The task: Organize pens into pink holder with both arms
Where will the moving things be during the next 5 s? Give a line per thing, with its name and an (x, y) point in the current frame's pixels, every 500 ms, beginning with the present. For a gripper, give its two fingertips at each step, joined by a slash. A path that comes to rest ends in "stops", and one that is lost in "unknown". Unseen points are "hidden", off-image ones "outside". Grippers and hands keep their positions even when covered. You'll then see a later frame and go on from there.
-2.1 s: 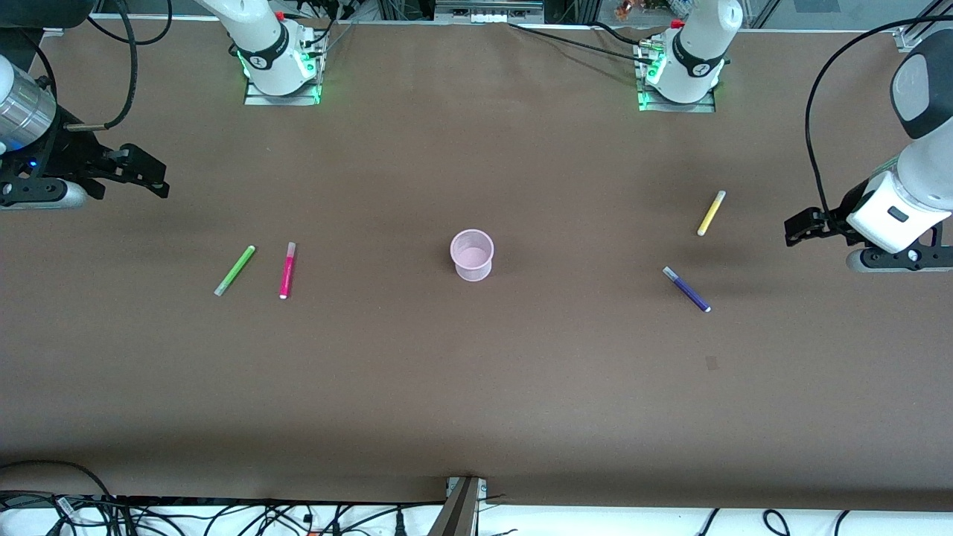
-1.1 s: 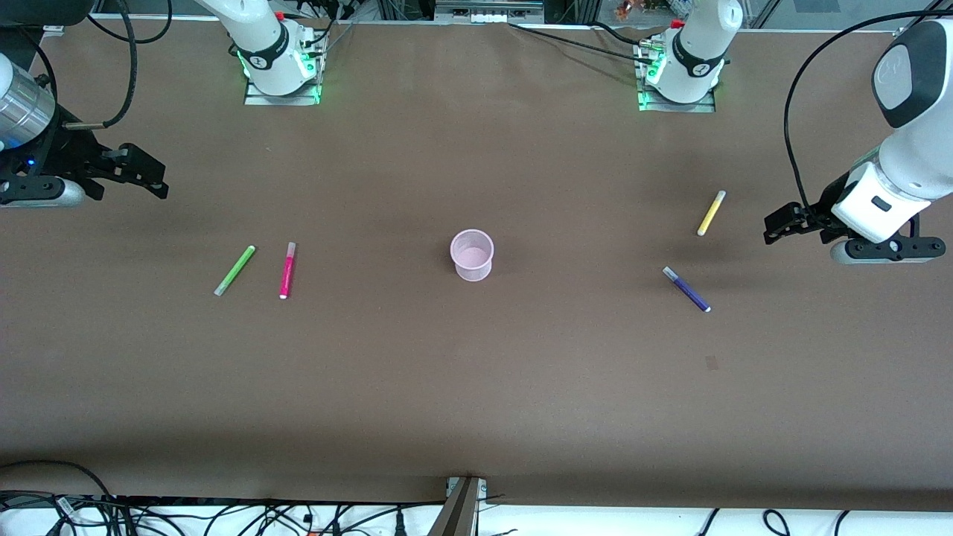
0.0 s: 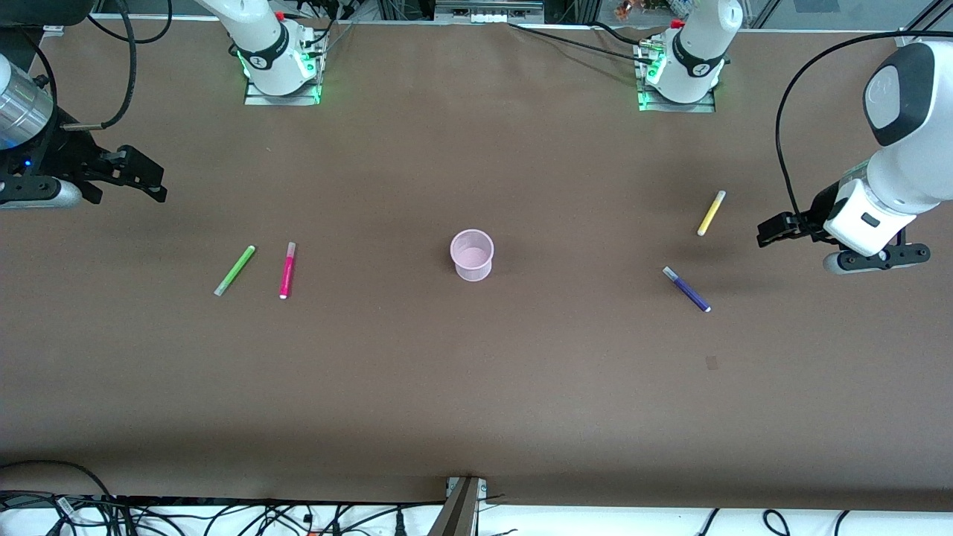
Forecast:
purple pen: (686, 289) (686, 289) (686, 289) (686, 289) (686, 289) (686, 289) (686, 289) (688, 291) (676, 295) (626, 290) (559, 279)
robot's left gripper: (760, 241)/(810, 236) (756, 250)/(801, 235) (730, 288)/(762, 261) (703, 303)/(729, 276) (687, 305)/(710, 282) (687, 305)/(704, 287) (687, 305)/(702, 289) (690, 301)/(695, 296) (688, 310)/(694, 305) (628, 303)/(633, 298) (561, 288)/(566, 282)
robot's right gripper: (103, 200)/(162, 198) (104, 197)/(163, 196) (107, 194)/(165, 193) (108, 195)/(166, 194) (107, 198)/(166, 197) (113, 199)/(171, 197) (178, 212)/(232, 206) (232, 255)/(278, 252) (254, 279)/(295, 279) (261, 279)/(298, 279) (266, 277)/(293, 278)

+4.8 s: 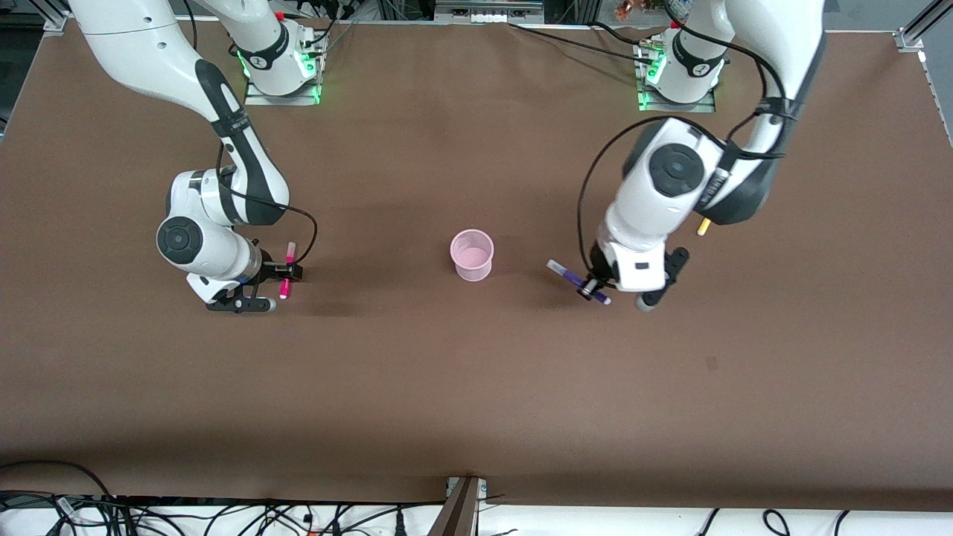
purple pen: (579, 283) (529, 274) (506, 273) (500, 256) (494, 250) (491, 252) (487, 254) (482, 255) (478, 255) (473, 257) (471, 259)
robot's left gripper: (584, 294)/(589, 287) (530, 283)/(535, 278) (507, 282)/(512, 277) (504, 264)/(510, 259) (499, 260)/(505, 254) (493, 261)/(499, 256) (497, 265)/(503, 260) (489, 266)/(495, 261) (487, 265)/(493, 260) (484, 268)/(497, 257) (484, 285)/(517, 258)
robot's right gripper: (264, 277)/(295, 278) (268, 278)/(293, 279) (275, 278)/(290, 278) (278, 278)/(291, 278) (281, 278)/(288, 278) (281, 280)/(288, 281) stops

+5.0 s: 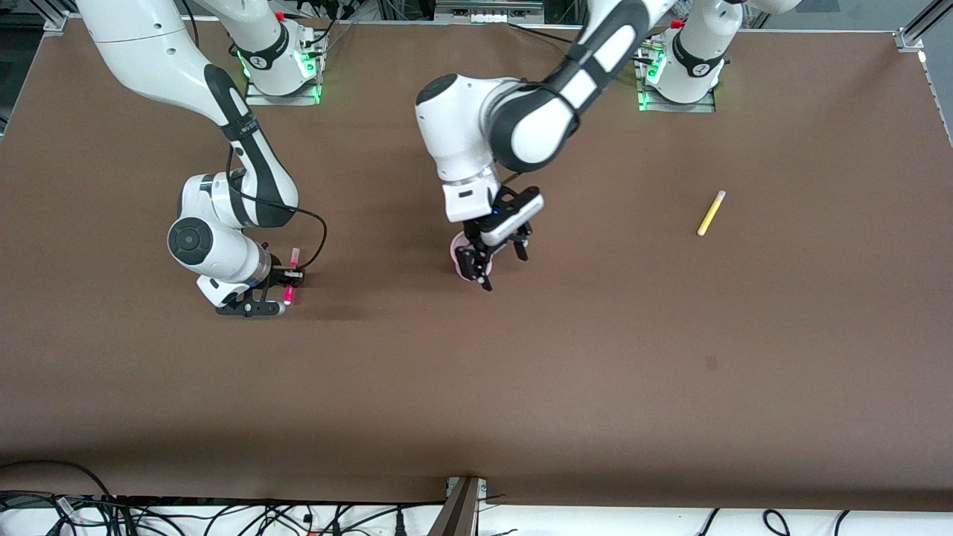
pink pen: (292, 277) (324, 279) (392, 261) (460, 242) (474, 253) stops
robot's left gripper: (488, 288)/(520, 260) (573, 301)/(613, 270) (695, 286)/(748, 270) (765, 261)/(823, 259) (788, 256)/(844, 257) (786, 254)/(843, 255) (786, 257)/(842, 258) stops
robot's right gripper: (287, 284)/(293, 284) (307, 290)/(314, 289) (389, 267)/(397, 265) (456, 245)/(464, 244) (473, 262)/(481, 261) (477, 266)/(484, 265) (470, 269)/(486, 268) (453, 266)/(498, 264) (380, 265)/(432, 264) (221, 228)/(278, 229) (138, 194)/(195, 193)

